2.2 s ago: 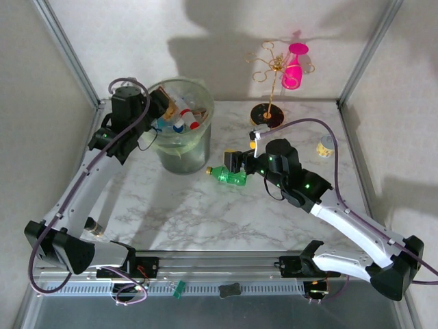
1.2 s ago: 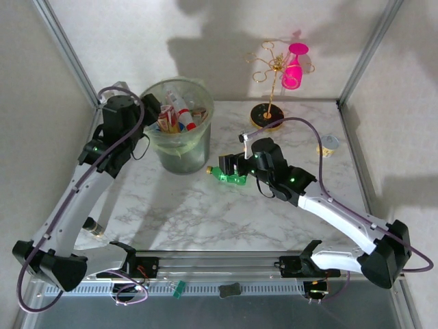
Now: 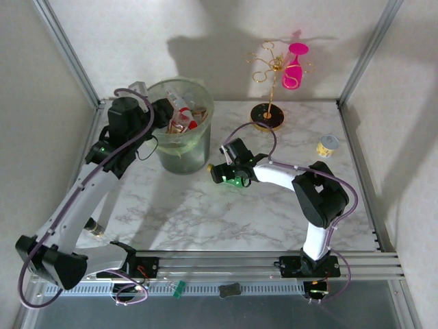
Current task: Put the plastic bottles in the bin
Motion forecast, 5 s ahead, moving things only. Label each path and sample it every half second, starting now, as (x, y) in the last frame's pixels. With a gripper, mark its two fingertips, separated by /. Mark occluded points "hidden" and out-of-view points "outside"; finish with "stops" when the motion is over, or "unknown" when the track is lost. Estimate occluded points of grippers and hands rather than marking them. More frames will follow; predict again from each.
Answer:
green plastic bottle: (228, 175) (224, 180) (223, 165) (220, 130) (188, 95) (165, 88) (161, 97) (161, 104) (165, 102) (166, 104) (168, 107)
robot's left gripper: (162, 105)/(169, 102) (155, 106)/(163, 102) (154, 113)/(161, 110) (142, 122)/(150, 119) (128, 122)/(136, 118) (118, 122)/(126, 117) (115, 122)/(124, 117) (115, 115)/(128, 107) (126, 90)/(142, 79) (152, 79)/(163, 73) (156, 91)/(167, 86)
robot's right gripper: (216, 175)/(236, 168) (216, 181)/(229, 175) (218, 177)/(229, 172) (212, 131)/(225, 126) (179, 93)/(190, 89) (157, 88)/(167, 86) (154, 94)/(166, 93) (157, 96)/(170, 93) (179, 94)/(193, 90) (205, 129)/(220, 124) (222, 133)/(238, 129)

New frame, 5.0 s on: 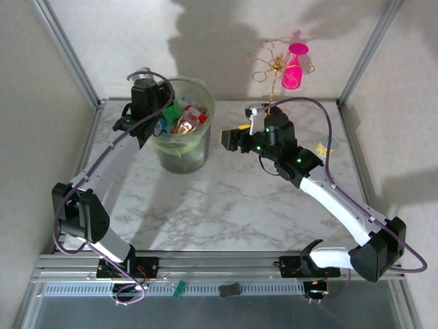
robot's left gripper: (156, 91)/(167, 86) (144, 84)/(166, 75) (102, 109)/(128, 100) (114, 159)/(140, 150) (120, 170)/(144, 163) (122, 162)/(146, 157) stops
robot's right gripper: (222, 133)/(238, 129) (230, 125)/(252, 119) (263, 130)/(291, 120) (279, 153)/(309, 148) (287, 150)/(315, 151) (312, 161)/(335, 171) (294, 159)/(317, 162) (291, 158)/(314, 159) stops

